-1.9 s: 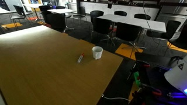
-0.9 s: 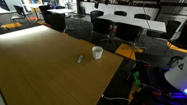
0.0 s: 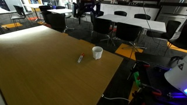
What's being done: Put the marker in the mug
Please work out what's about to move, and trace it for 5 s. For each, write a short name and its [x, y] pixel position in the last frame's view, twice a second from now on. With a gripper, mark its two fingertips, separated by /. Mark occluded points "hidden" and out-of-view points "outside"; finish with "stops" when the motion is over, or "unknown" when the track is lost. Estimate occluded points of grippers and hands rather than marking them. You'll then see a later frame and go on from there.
gripper: [92, 21]/[79, 23] [93, 23]/[80, 25] [88, 37]/[75, 37] [90, 48]/[77, 47] [91, 51]/[79, 50] [90, 51]/[79, 50] [87, 53]/[77, 52] [84, 55]/[75, 53] [83, 57]/[74, 55] [82, 57]/[73, 56] [79, 57]/[75, 56]

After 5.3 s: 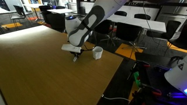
marker with red cap: [77, 57] [78, 52] [79, 48] [82, 44] [87, 41] [92, 38] [96, 35] [99, 34] [99, 38] [99, 41] [99, 45]
gripper: [78, 57]/[76, 56] [75, 55]/[72, 55] [77, 50]/[75, 49] [83, 43]/[81, 43] [85, 42]/[83, 41] [91, 39]/[90, 38] [101, 33]/[99, 32] [100, 35]/[99, 34] [100, 39]/[98, 38] [100, 41]/[98, 40] [100, 43]/[99, 42]

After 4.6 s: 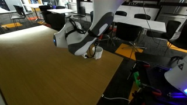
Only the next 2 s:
marker with red cap: [99, 42] [99, 46] [98, 48] [98, 50] [98, 50]
gripper: [100, 42]/[98, 41] [101, 44]/[99, 42] [102, 43]/[96, 40] [100, 36]/[93, 33] [94, 24]/[85, 24]

